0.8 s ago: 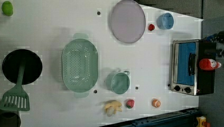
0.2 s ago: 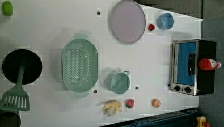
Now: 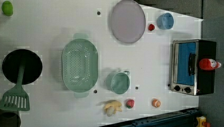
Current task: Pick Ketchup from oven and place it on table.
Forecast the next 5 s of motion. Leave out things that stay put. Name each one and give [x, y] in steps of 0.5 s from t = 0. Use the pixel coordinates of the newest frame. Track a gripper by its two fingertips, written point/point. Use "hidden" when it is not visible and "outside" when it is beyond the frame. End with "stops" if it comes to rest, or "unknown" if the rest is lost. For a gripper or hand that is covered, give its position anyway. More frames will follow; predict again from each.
red ketchup bottle: [209, 65] [209, 65] [209, 65] [210, 66] [210, 67] [215, 66] hidden hidden [199, 41] [179, 50] [159, 59]
robot gripper: outside outside [215, 74]/[216, 59] [213, 74]/[214, 60] [210, 75]/[211, 61] [214, 73]/[212, 60] outside outside [192, 53]/[186, 45] [173, 61]/[168, 53] [155, 69]/[149, 62]

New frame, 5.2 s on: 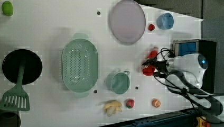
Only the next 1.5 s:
robot gripper: [148, 72]/[142, 65] [152, 72]/[145, 62] [184, 65]/[177, 51] [214, 57]/[209, 40]

